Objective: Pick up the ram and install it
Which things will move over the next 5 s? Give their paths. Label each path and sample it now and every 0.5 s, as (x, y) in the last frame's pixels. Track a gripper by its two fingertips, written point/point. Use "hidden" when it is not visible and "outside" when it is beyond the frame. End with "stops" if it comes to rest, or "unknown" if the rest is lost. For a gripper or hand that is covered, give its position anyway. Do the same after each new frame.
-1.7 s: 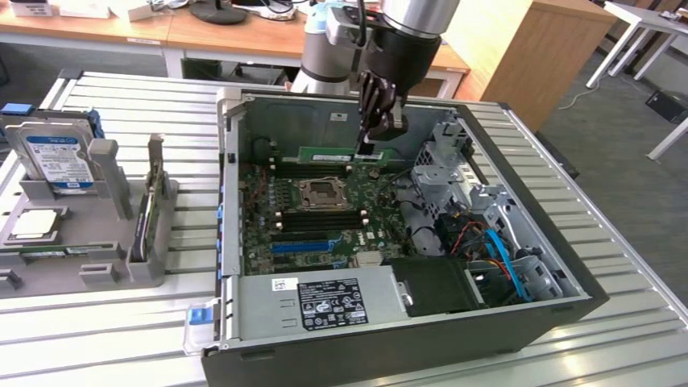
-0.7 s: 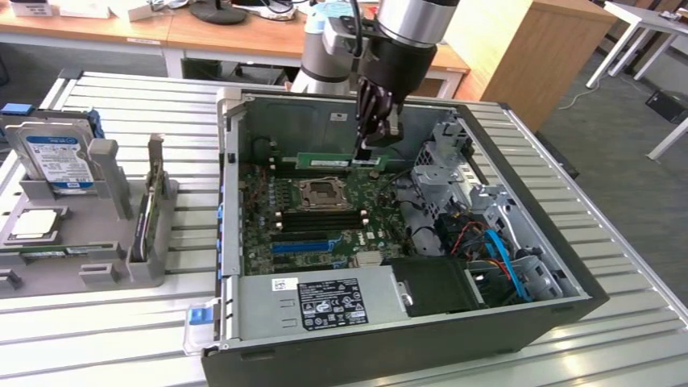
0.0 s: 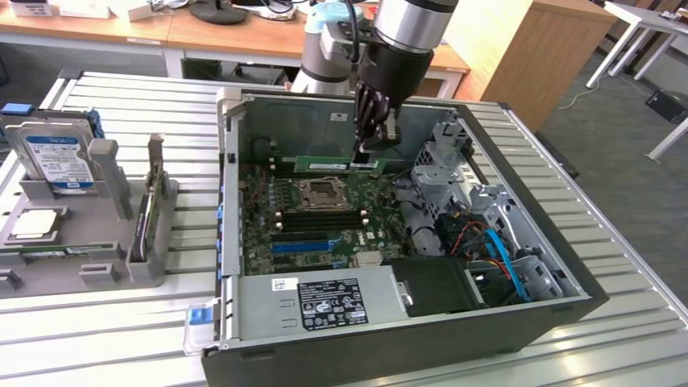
green RAM stick: (340, 166) (338, 168) (337, 170) (336, 173) (335, 175) (333, 177) stops
black robot gripper: (360, 163)/(361, 160) (359, 166)/(360, 163) (357, 169)/(358, 166) (355, 171)/(356, 168) (354, 173)/(355, 170) (353, 175)/(354, 172) stops

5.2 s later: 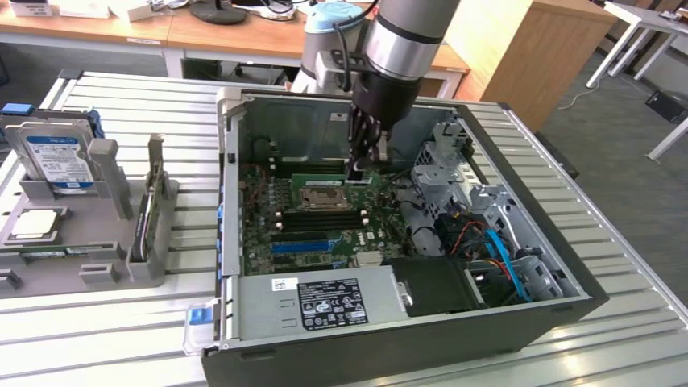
green RAM stick: (337, 182) (337, 184) (337, 185) (337, 186) (336, 187) (335, 189) (334, 191) (334, 193) stops
black robot gripper: (355, 181)/(356, 177) (355, 182)/(357, 179) (356, 183)/(357, 180) (355, 184)/(356, 181) (354, 185)/(355, 182) (353, 187)/(354, 184) (353, 189)/(354, 186) (352, 191)/(353, 188) stops

